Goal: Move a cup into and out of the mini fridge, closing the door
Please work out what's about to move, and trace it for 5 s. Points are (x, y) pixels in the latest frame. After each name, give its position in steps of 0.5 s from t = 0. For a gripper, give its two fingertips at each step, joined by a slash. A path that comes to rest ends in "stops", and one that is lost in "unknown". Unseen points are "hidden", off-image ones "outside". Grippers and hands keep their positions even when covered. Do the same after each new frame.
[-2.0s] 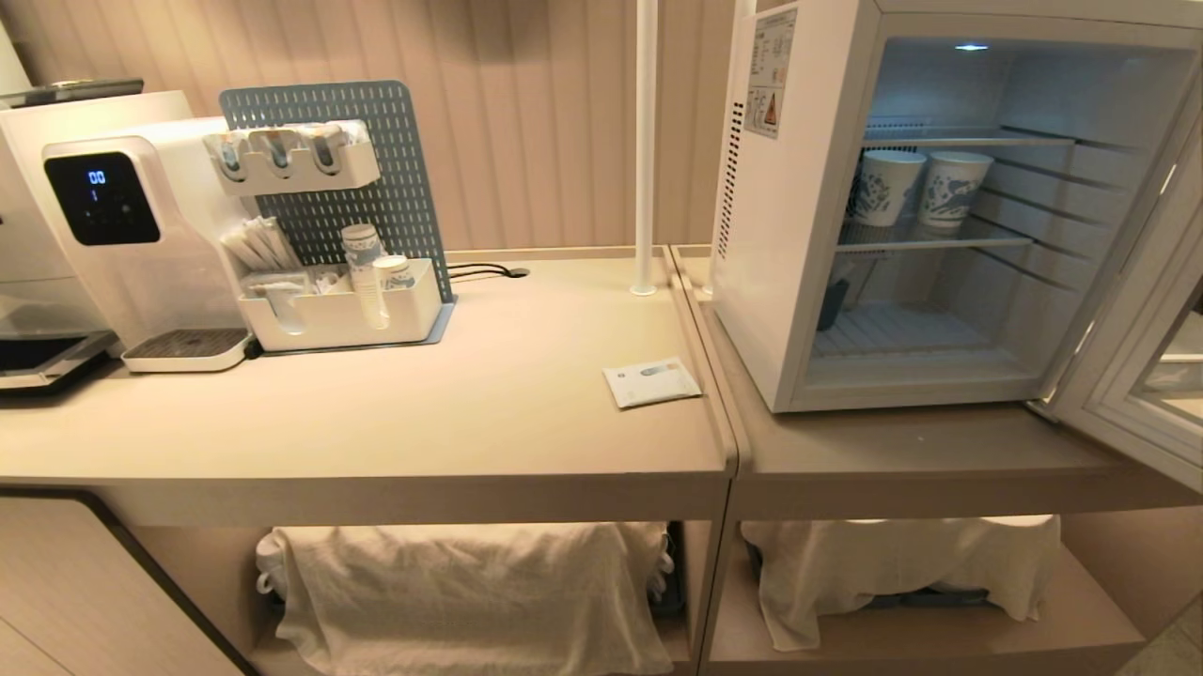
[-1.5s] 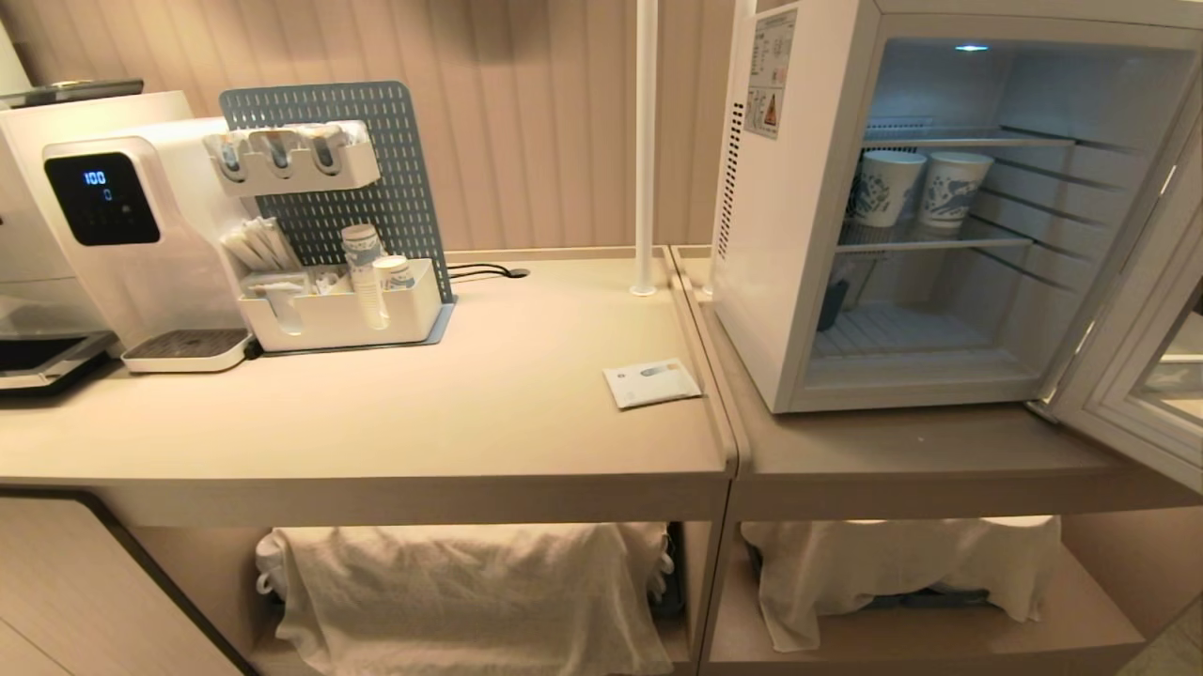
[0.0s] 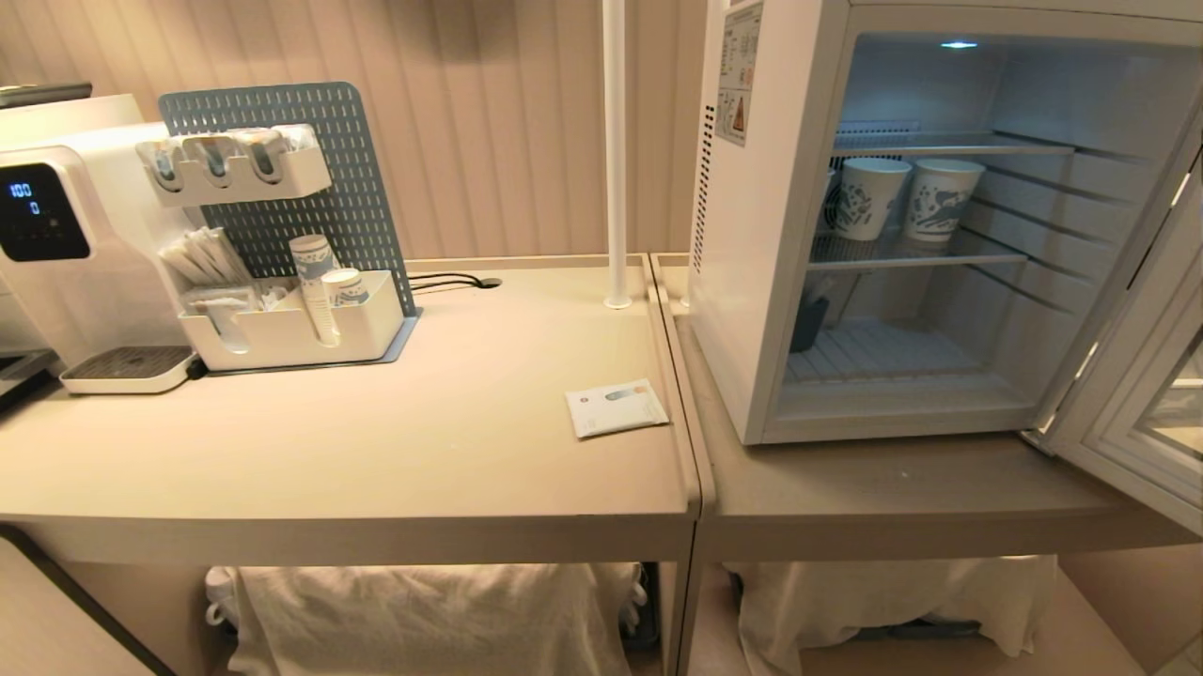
small yogurt cup with orange label: hidden hidden hidden hidden (1164, 550) (1067, 453) (989, 389) (959, 355) (921, 348) (895, 339) (890, 342)
robot's right gripper: outside outside outside outside (1141, 570)/(1161, 571) (1039, 468)/(1057, 470) (972, 406)/(988, 408) (943, 371)/(958, 373) (908, 362)/(921, 364) (882, 350)/(894, 352) (879, 354)/(891, 355)

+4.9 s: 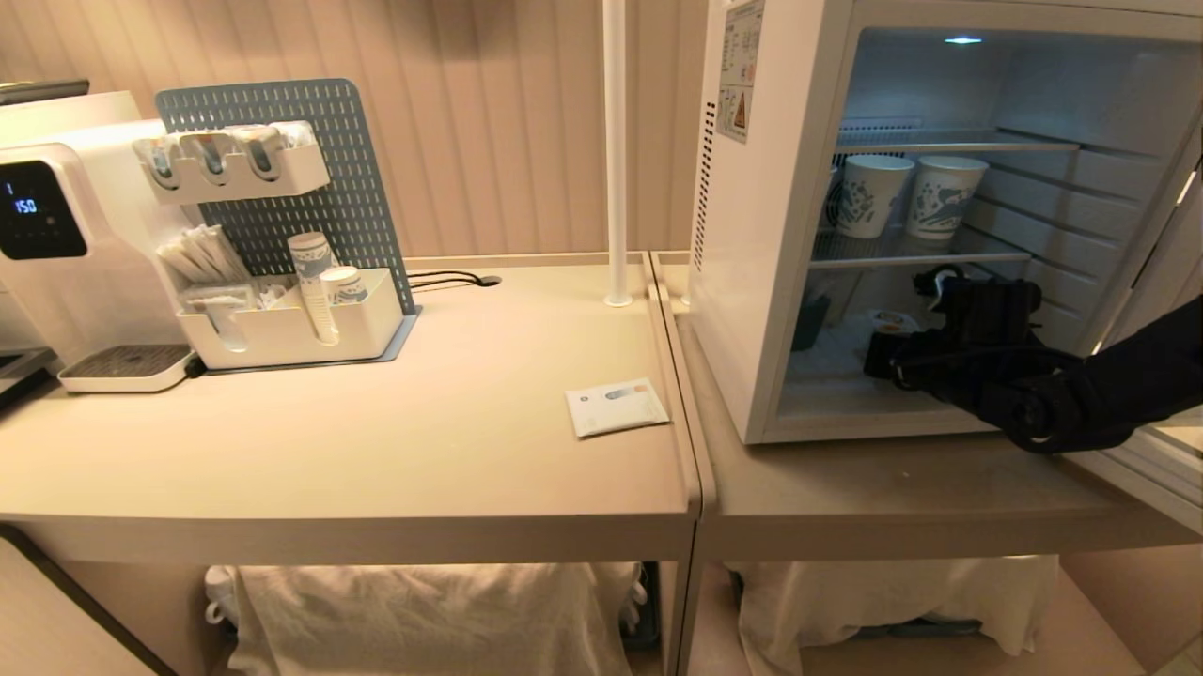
robot's right gripper: (879, 356)/(891, 357) (880, 359)/(892, 360) (887, 361)/(900, 361) (887, 353)/(900, 354) (868, 354)/(908, 355) (851, 357)/(915, 358) (843, 360)/(916, 361) (852, 357)/(932, 358) (881, 368)/(944, 369) (940, 382)/(943, 382) (988, 423)/(991, 423)

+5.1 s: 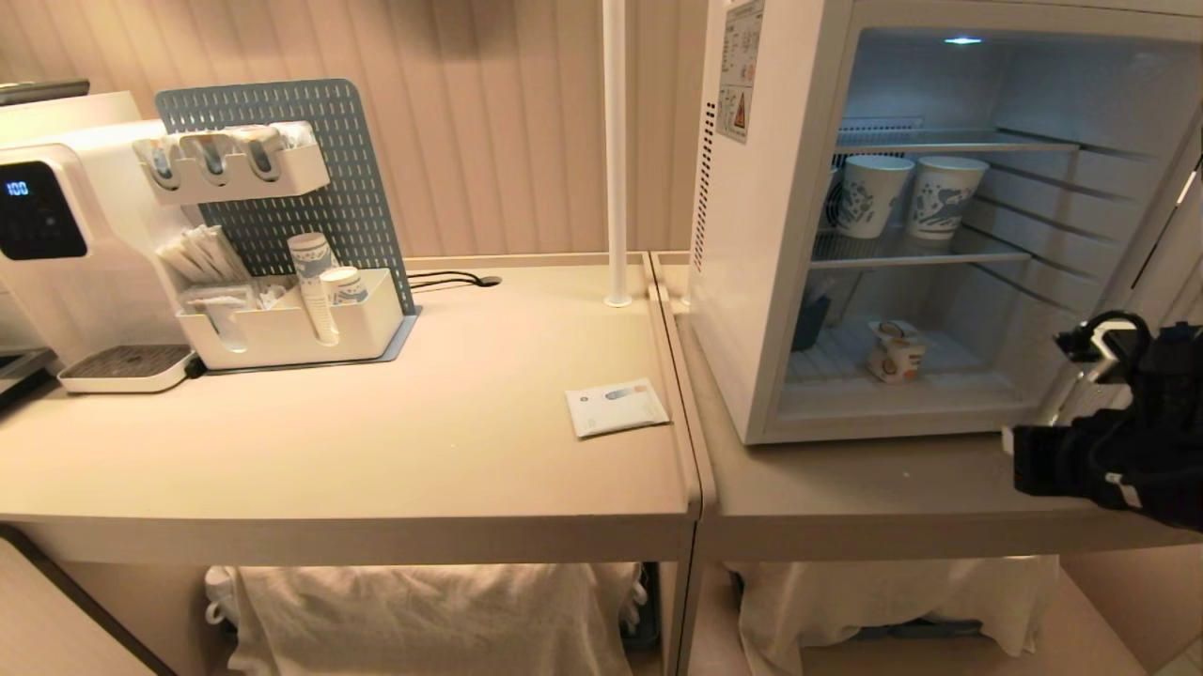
robot's right gripper: (1015, 451)/(1019, 451) (1151, 594)/(1154, 594) outside outside outside outside outside outside outside stops

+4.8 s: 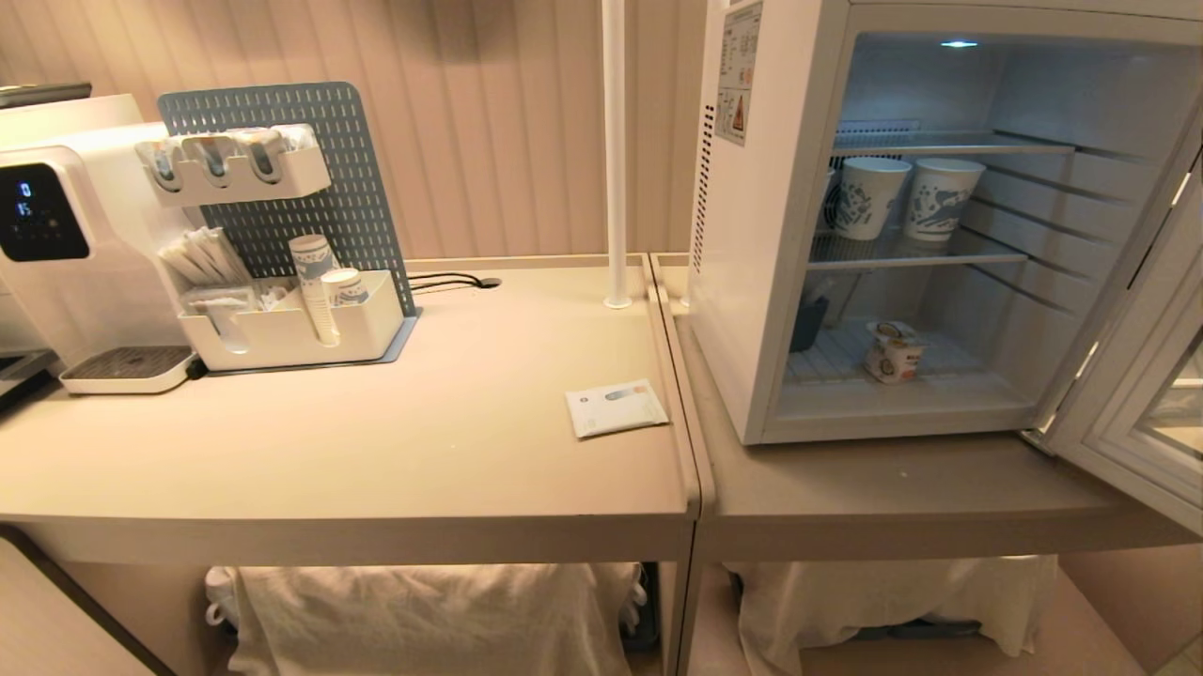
small yogurt cup with orange label: (895, 351) (895, 351) (895, 351) (880, 338) (860, 321) (849, 311) (841, 303) (819, 296) (793, 289) (740, 287) (680, 289)

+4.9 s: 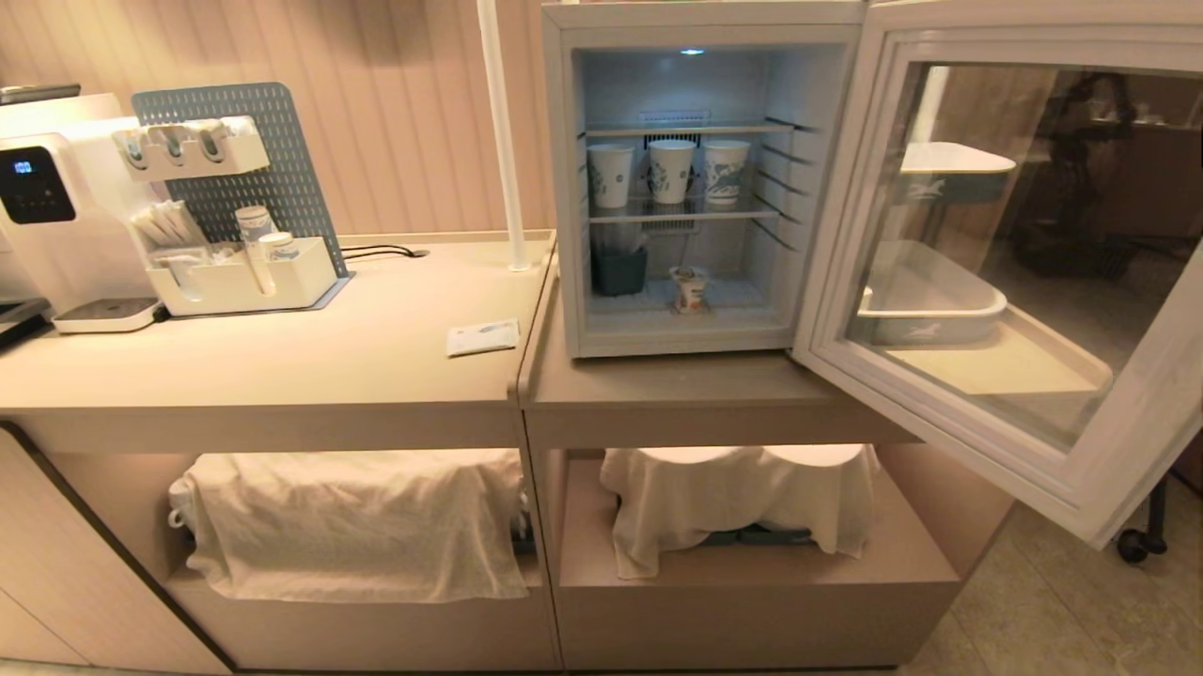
small yogurt cup with orange label: (688, 289) (630, 289) (601, 291) stops
robot's right gripper: outside outside outside outside outside outside outside outside outside outside (1153, 314)/(1157, 315)

